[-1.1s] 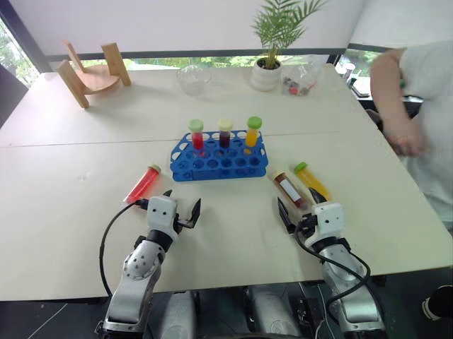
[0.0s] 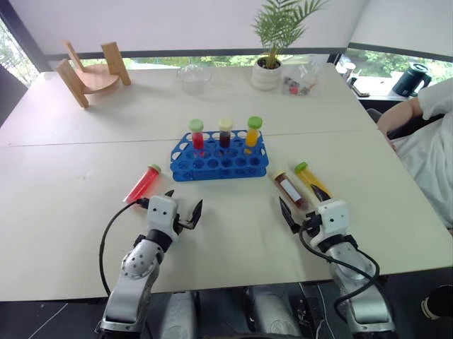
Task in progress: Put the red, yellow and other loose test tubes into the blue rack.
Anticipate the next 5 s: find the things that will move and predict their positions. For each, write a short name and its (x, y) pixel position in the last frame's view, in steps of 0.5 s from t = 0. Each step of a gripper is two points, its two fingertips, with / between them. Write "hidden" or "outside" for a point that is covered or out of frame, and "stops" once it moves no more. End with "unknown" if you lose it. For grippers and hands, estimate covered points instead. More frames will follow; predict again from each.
yellow test tube with green cap: (313, 182) (315, 180) (319, 178) (311, 169) (281, 152) (256, 138) (256, 142) (253, 152) stops
dark brown test tube with cream cap and white label: (290, 190) (290, 190) (290, 190) (290, 190) (290, 190) (290, 190) (290, 190) (290, 190) (275, 191) (261, 193) (216, 146)
left gripper: (174, 190)/(202, 199) (177, 179)/(200, 198) (178, 169)/(195, 197) (177, 164)/(192, 196) (180, 162)/(195, 192) (182, 160)/(198, 189) (183, 159)/(200, 189) (183, 157)/(201, 187) (181, 158)/(199, 187) (179, 159)/(198, 188) (172, 160)/(190, 189)
right gripper: (279, 196)/(311, 184) (289, 189)/(312, 176) (301, 182)/(314, 170) (299, 169)/(307, 159) (270, 148)/(284, 141) (247, 132)/(264, 127) (247, 140)/(265, 131) (261, 169)/(280, 145) (255, 182)/(268, 163) (248, 195)/(256, 180) (205, 141)/(222, 135)

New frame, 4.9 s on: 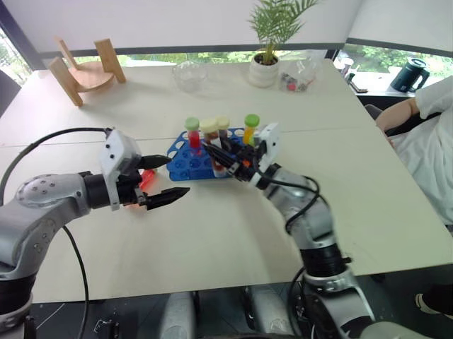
dark brown test tube with cream cap and white label: (214, 148) (224, 140) (222, 141) (221, 152) (222, 155) (222, 155) (227, 154) (228, 154) (231, 155) stops
red test tube with green cap: (142, 185) (137, 186) (137, 186) (137, 186) (137, 186) (137, 186) (140, 182) (157, 165) (191, 143) (199, 144) (205, 145)
left gripper: (172, 160)/(190, 189) (171, 160)/(188, 189) (172, 158)/(190, 186) (171, 159)/(190, 187) (157, 163)/(177, 187) (128, 172)/(150, 186) (150, 170)/(160, 175) (163, 149)/(173, 154) (188, 124)/(203, 128) (194, 126)/(211, 130) (198, 128)/(216, 132)
right gripper: (202, 143)/(220, 137) (213, 131)/(230, 127) (211, 131)/(227, 127) (203, 142)/(227, 134) (212, 170)/(236, 148) (243, 203)/(248, 160) (253, 216)/(249, 169) (254, 209)/(253, 162) (251, 202)/(256, 157) stops

